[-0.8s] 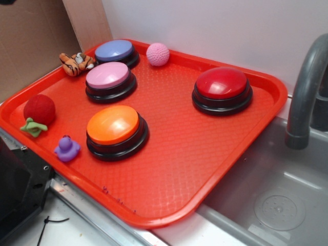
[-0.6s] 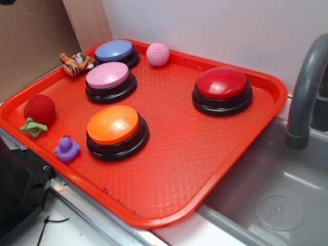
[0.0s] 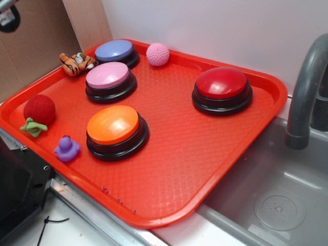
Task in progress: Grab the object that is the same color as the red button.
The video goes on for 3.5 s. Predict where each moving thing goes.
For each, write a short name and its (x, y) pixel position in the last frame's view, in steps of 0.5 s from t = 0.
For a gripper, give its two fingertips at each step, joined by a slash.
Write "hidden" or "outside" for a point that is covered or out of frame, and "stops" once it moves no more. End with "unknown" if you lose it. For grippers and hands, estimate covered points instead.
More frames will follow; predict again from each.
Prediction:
red plush tomato with green leaves: (38, 114) (38, 114) (38, 114) (38, 114) (38, 113) (38, 112) (38, 96) (39, 58)
robot's right gripper: outside/(11, 24) outside/(20, 61) (3, 85)/(37, 95) (14, 104)/(46, 114) (23, 108)/(53, 118) (32, 113)/(53, 120) (30, 109)/(47, 115) (33, 73)/(49, 81)

